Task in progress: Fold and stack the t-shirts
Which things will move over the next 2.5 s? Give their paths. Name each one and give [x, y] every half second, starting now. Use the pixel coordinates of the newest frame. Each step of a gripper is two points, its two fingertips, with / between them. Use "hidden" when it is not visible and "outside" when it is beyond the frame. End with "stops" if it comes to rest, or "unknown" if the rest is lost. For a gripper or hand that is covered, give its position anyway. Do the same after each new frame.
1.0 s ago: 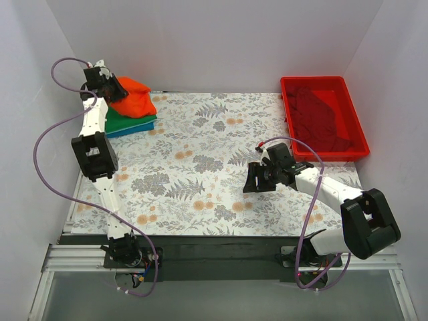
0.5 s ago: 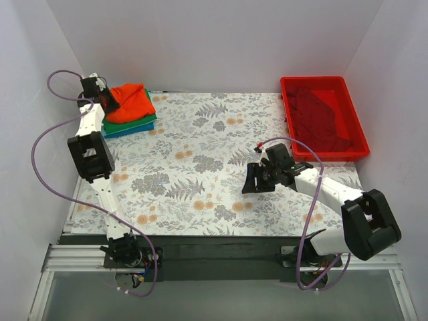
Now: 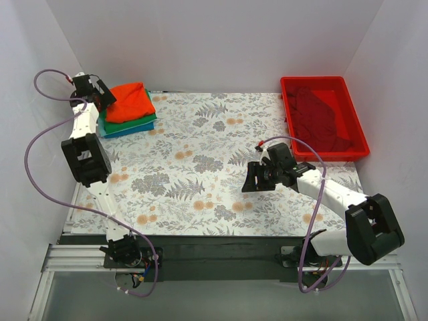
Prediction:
robot's left gripper: [104, 113]/[109, 95] [106, 100]/[111, 81] [121, 128]/[126, 109] [113, 117]/[118, 97] [165, 152]/[176, 134] [189, 179]/[203, 163]
robot's right gripper: [242, 190]/[254, 189] [243, 193]/[255, 192] [244, 195]/[256, 194] [247, 190]/[259, 189] [254, 180]/[268, 179] [258, 182]/[273, 181]

